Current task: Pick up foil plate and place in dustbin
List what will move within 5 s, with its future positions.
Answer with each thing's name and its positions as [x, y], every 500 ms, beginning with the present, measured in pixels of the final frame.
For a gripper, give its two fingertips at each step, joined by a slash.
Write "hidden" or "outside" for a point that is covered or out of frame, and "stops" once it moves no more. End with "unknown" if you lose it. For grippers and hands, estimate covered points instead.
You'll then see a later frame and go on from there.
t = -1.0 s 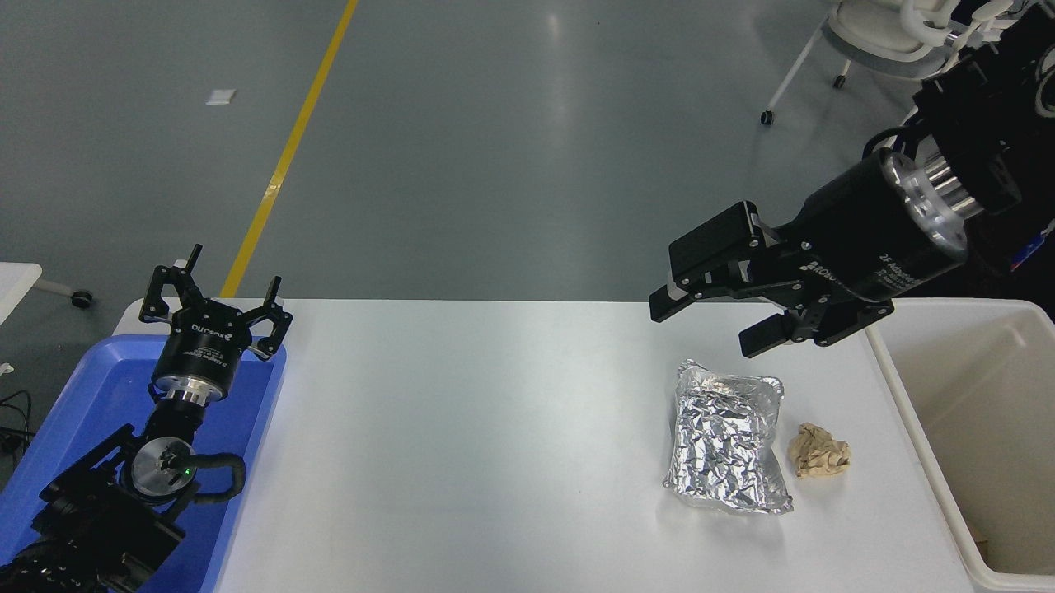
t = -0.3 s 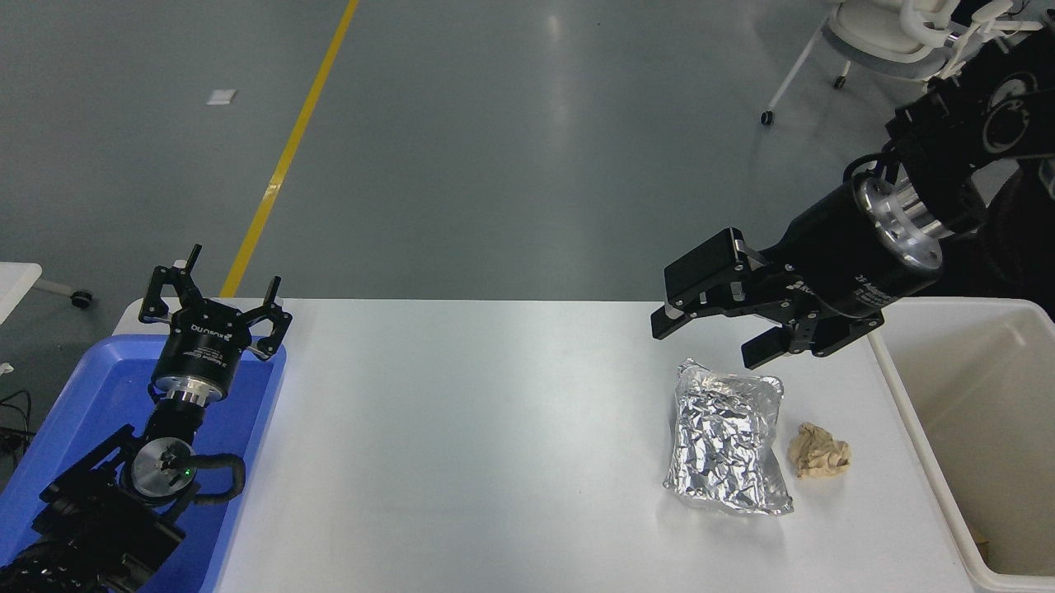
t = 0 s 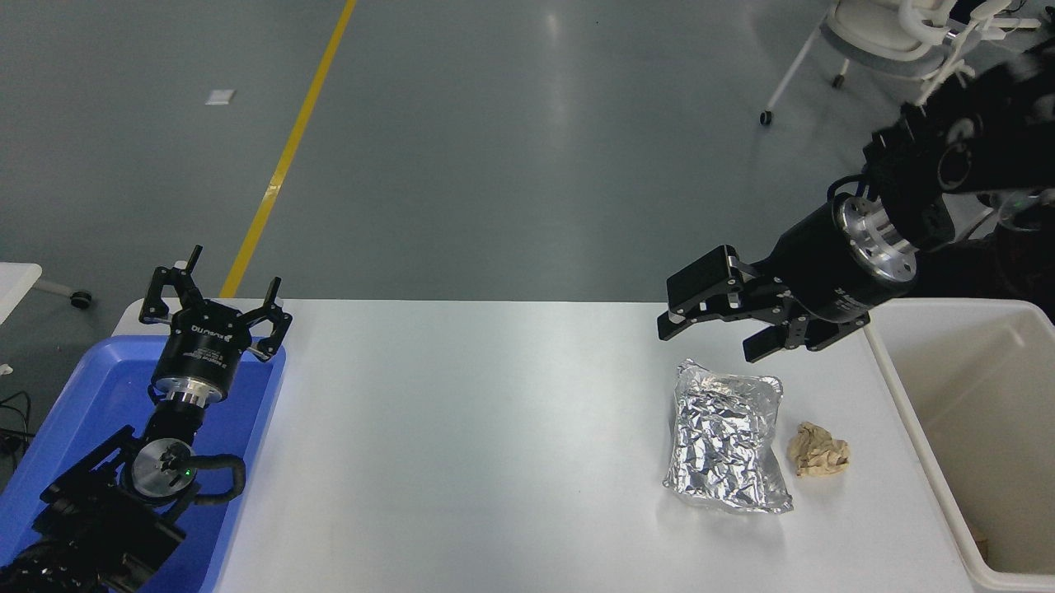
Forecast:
crinkled foil plate: [727, 438] [727, 438] [727, 438] [727, 438] [727, 438] [727, 438] [717, 448] [719, 402] [736, 336] [826, 295] [1016, 262]
robot's right gripper: [678, 336]/[755, 352] [708, 392]/[775, 395] [723, 427]/[784, 423] [748, 443]/[808, 437] [752, 453]/[803, 449] [763, 457]/[780, 456] [758, 452]/[758, 452] [763, 404]/[763, 404] [794, 324]/[794, 324] [861, 296]/[861, 296] outside

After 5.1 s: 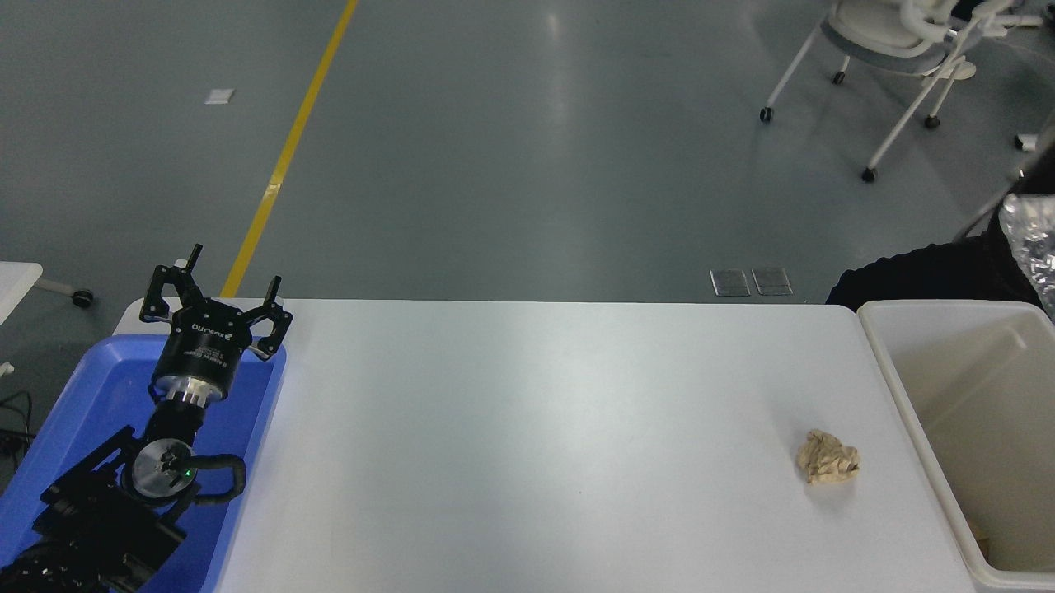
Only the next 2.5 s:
crinkled foil plate: [1053, 255] [1053, 352] [1013, 404] hidden hidden hidden
robot's right gripper: outside outside [1046, 408]/outside [994, 404]/outside [836, 321]/[904, 330] [685, 315]/[761, 329]

